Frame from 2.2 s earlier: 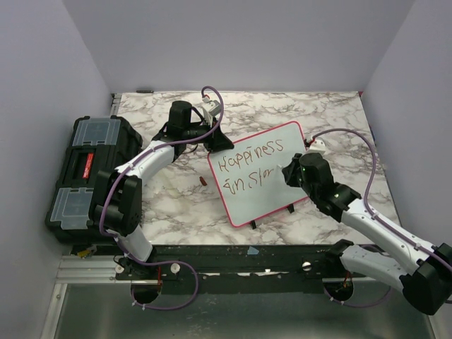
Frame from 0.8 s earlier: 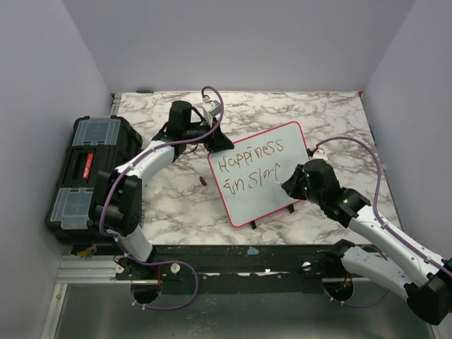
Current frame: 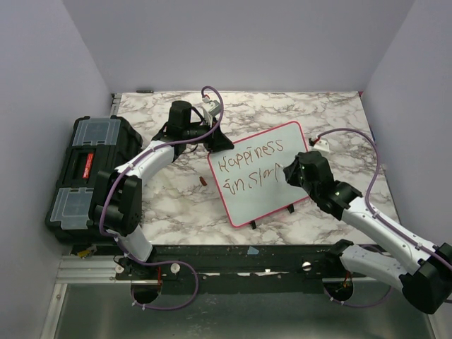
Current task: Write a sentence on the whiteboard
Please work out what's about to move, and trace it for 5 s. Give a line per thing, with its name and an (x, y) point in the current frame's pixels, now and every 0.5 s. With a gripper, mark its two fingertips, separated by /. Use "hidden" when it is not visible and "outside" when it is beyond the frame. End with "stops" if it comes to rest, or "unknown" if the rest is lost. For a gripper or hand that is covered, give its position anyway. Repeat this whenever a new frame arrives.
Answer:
white marker pen: (288, 171) (288, 174) (285, 177) (291, 170) (294, 168) (298, 170) (297, 171) (293, 172) (290, 169) stops
robot's right gripper: (287, 169)/(288, 169) (287, 171)/(288, 172) (284, 174)/(285, 175) (290, 167)/(292, 167) (293, 166)/(295, 166) (298, 168)/(300, 169) (297, 169)/(299, 170) (292, 170)/(294, 170) (288, 167)/(290, 167) (288, 160)/(289, 160) (288, 164)/(289, 165)

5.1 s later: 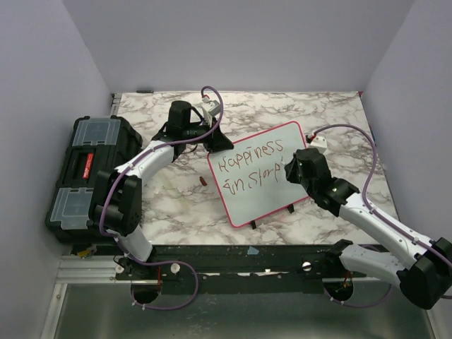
white marker pen: (289, 169) (289, 178) (290, 174) (292, 170) (292, 170) (292, 174) (292, 171) (292, 168) (291, 165) (298, 163) (300, 171)
robot's right gripper: (287, 166)/(289, 167) (288, 176)/(289, 176) (290, 172)/(291, 172) (291, 167)/(293, 167) (290, 167)/(292, 167) (291, 171)/(293, 171) (293, 176)/(295, 177) (291, 164)/(293, 164) (289, 162)/(290, 162) (298, 160)/(300, 160) (299, 169)/(301, 170)

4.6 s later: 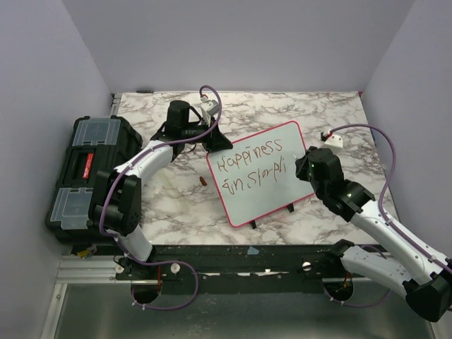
white marker pen: (299, 163) (300, 173) (302, 174) (300, 172) (296, 169) (293, 168) (291, 171) (294, 175) (298, 173) (297, 166) (296, 167)
robot's right gripper: (299, 161)/(301, 161) (300, 170)/(301, 171) (300, 171)/(302, 171) (299, 169)/(301, 170) (295, 167)/(297, 167) (291, 164)/(293, 165) (289, 170)/(291, 170) (293, 174)/(295, 174) (298, 171)/(299, 171) (295, 162)/(297, 162) (295, 162)/(297, 163)

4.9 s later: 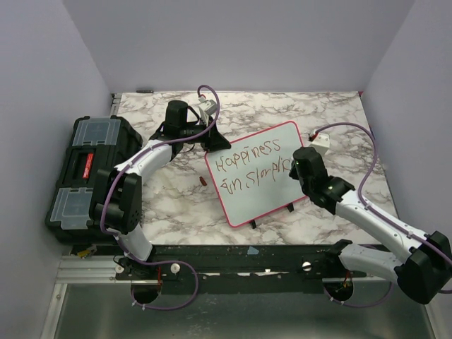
white marker pen: (296, 165) (298, 172) (299, 179) (297, 173) (293, 163) (295, 164) (300, 166) (300, 167) (301, 165) (300, 163) (300, 161)
robot's right gripper: (295, 162)/(297, 162) (296, 168)/(298, 168) (298, 178)/(299, 178) (295, 163)/(297, 163) (292, 160)/(294, 160) (294, 160)/(296, 160) (300, 161)/(302, 161) (299, 165)/(301, 165) (301, 163)/(303, 164) (302, 162)/(304, 162) (300, 158)/(302, 158)

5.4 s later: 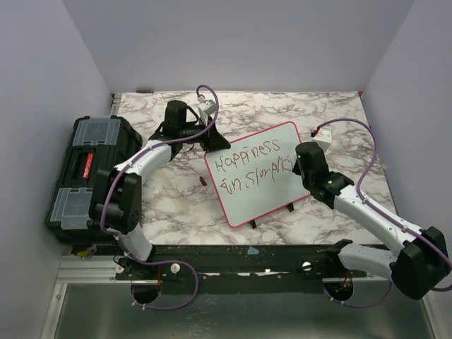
white marker pen: (299, 161) (301, 168) (302, 172) (304, 170) (303, 169) (303, 168) (302, 166) (301, 164) (300, 160) (301, 164) (302, 170)
robot's right gripper: (299, 159)/(301, 159) (299, 166)/(300, 167) (300, 170)/(302, 171) (303, 168)/(305, 168) (303, 163)/(305, 164) (302, 162)/(303, 163) (303, 166)/(304, 167) (303, 165)/(305, 165) (302, 159)/(303, 159) (302, 161)/(303, 162) (301, 171)/(303, 171)

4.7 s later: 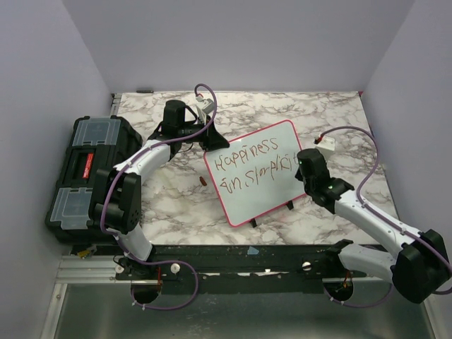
white marker pen: (302, 167) (301, 172) (307, 162) (317, 145) (314, 153) (316, 153) (317, 153) (317, 154) (313, 156) stops
robot's left gripper: (228, 142)/(229, 143) (228, 142)/(229, 143) (228, 141)/(229, 142) (228, 141)/(229, 142) (228, 141)/(228, 143) (226, 139)/(229, 142) (224, 136)/(230, 143) (216, 127)/(228, 141) (176, 121)/(200, 124) (160, 165)/(180, 157) (181, 182)/(194, 176)
robot's right gripper: (302, 166)/(303, 166) (299, 173)/(301, 173) (297, 163)/(299, 163) (316, 143)/(317, 144) (313, 150)/(315, 150) (315, 152)/(317, 152) (317, 151)/(318, 152) (316, 152)/(318, 153) (311, 154)/(312, 154) stops

